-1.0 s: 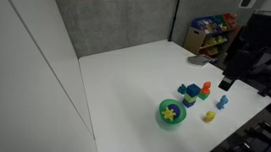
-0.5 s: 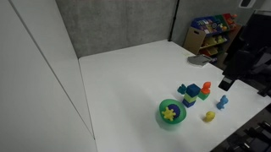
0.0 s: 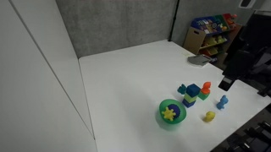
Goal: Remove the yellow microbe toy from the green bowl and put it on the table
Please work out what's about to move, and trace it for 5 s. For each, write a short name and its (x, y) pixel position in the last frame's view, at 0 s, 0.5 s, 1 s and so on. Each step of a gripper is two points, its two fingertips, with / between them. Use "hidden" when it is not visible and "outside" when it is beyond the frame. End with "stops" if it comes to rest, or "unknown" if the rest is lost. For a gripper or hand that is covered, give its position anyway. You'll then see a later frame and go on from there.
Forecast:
yellow microbe toy: (169, 114) (169, 114) (169, 114) (169, 114) (169, 114) (169, 114) (169, 114) (168, 115) (168, 113) (167, 110) (166, 102)
gripper: (238, 79)/(225, 89) (229, 79)/(216, 89) (199, 80)/(185, 89) (188, 89)/(173, 97) (184, 96)/(170, 104) (179, 104)/(166, 112) (174, 106)/(161, 113) (171, 109)/(162, 114) (168, 109)/(166, 111) (167, 107)/(165, 107) (166, 97)/(165, 98)

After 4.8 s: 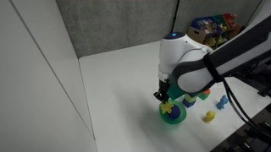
yellow microbe toy: (166, 107) (165, 94) (163, 83) (161, 85) (162, 93) (162, 100) (161, 102) stops
gripper: (166, 102)/(165, 103) (166, 89)/(164, 89) (163, 77)/(161, 78) (162, 79)/(160, 80) (163, 90)/(162, 90) (164, 91)/(160, 92) (168, 86)/(156, 88) (175, 78)/(162, 81) (188, 73)/(174, 77) (206, 67)/(191, 71) (224, 53)/(207, 57)

